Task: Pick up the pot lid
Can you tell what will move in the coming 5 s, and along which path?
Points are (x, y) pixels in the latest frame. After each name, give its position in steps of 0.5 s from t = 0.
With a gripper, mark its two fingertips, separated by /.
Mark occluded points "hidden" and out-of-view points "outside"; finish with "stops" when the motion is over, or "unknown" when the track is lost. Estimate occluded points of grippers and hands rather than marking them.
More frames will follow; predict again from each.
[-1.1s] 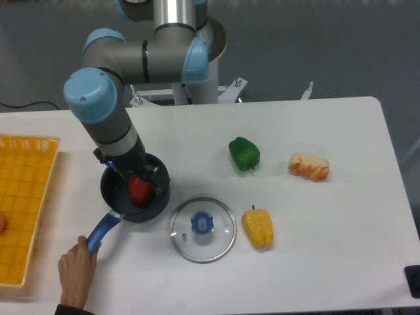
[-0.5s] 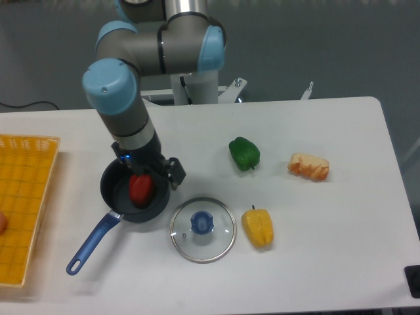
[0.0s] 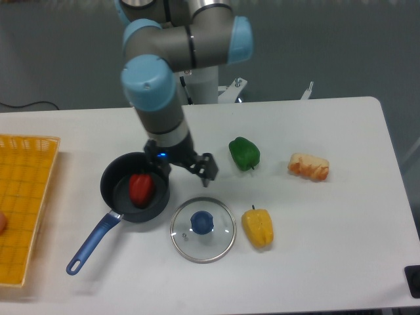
gripper: (204, 183)/(168, 173) (233, 186)/(199, 172) (250, 192)/(218, 176) (240, 205)/(210, 188) (237, 207)/(201, 203) (232, 215)/(196, 217) (225, 216)/(190, 221) (221, 220)/(186, 224) (220, 220)/(186, 224) stops

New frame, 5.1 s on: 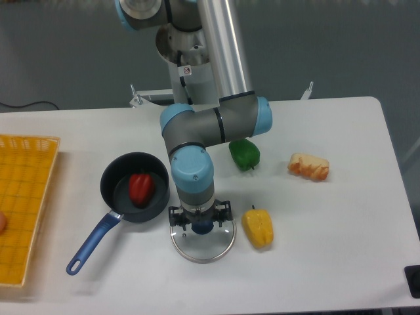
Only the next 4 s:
glass pot lid with blue knob: (203, 230) (203, 230) (203, 230) (203, 231) (203, 231) (203, 228) (204, 223) (206, 219) (206, 218)
gripper: (219, 223)/(187, 227) (219, 224)/(187, 227) (217, 225)/(189, 227) (215, 226)/(192, 228) (214, 227)/(192, 229) (213, 224)/(192, 224) (215, 219)/(194, 218) (216, 215)/(195, 211) (216, 215)/(195, 210)

